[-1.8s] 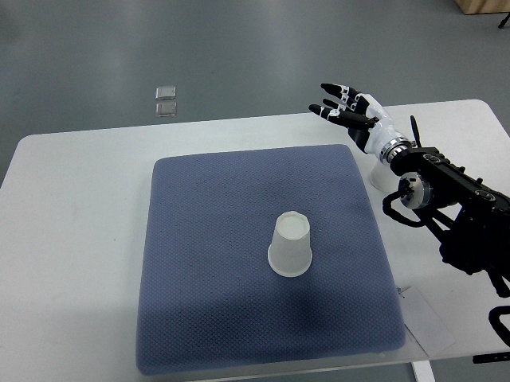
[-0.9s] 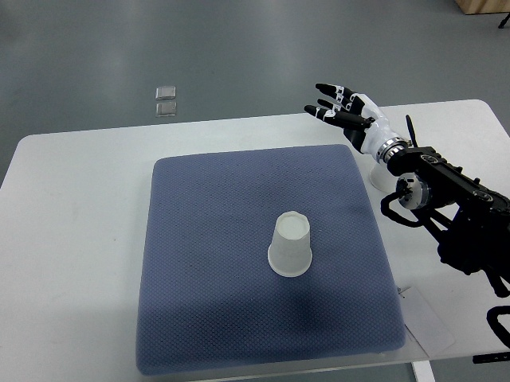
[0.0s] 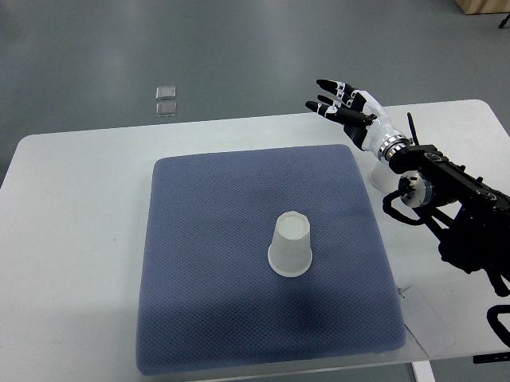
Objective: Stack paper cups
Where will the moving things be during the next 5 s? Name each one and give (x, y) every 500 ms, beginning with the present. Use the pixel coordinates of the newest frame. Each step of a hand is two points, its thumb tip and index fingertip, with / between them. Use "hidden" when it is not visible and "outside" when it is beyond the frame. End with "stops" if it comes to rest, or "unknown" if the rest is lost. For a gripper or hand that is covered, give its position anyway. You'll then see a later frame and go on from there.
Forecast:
five-fingered robot hand: (306, 104)/(317, 82) (347, 106)/(355, 76) (383, 139)/(374, 105) (394, 158)/(381, 126) (404, 166)/(388, 138) (402, 165)/(386, 137) (398, 161)/(382, 133) (396, 167)/(379, 139) (397, 170)/(380, 144) (399, 171)/(383, 146) (402, 172)/(386, 150)

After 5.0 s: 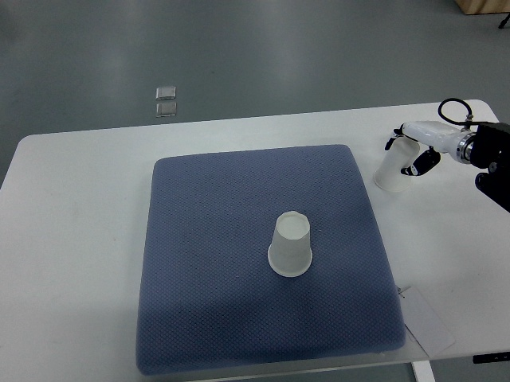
white paper cup: (396, 165) (396, 162) (356, 165) (316, 169) (285, 175) (289, 190) (294, 195) (295, 200) (295, 205) (299, 210) (298, 215)
five-fingered robot hand: (402, 172)/(386, 150) (398, 167)/(388, 146) (362, 169)/(344, 149) (327, 172)/(299, 152) (299, 177)/(264, 159) (301, 192)/(268, 176) (306, 198)/(273, 182) (307, 203)/(275, 187) (307, 207)/(275, 191) (315, 213)/(281, 197) (324, 210)/(286, 193)

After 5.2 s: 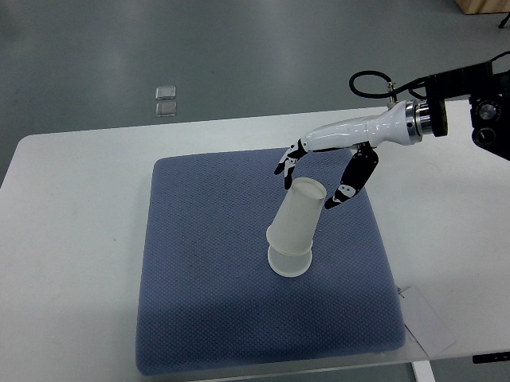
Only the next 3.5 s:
white paper cup: (296, 217) (296, 217) (296, 217) (296, 218) (295, 221) (293, 228) (291, 235) (290, 240)
five-fingered robot hand: (326, 206)/(287, 188) (328, 193)/(289, 174) (337, 194)/(298, 175) (339, 201)/(301, 182) (341, 189)/(309, 169) (350, 150)/(332, 127) (358, 112)/(356, 84) (363, 88)/(370, 59)

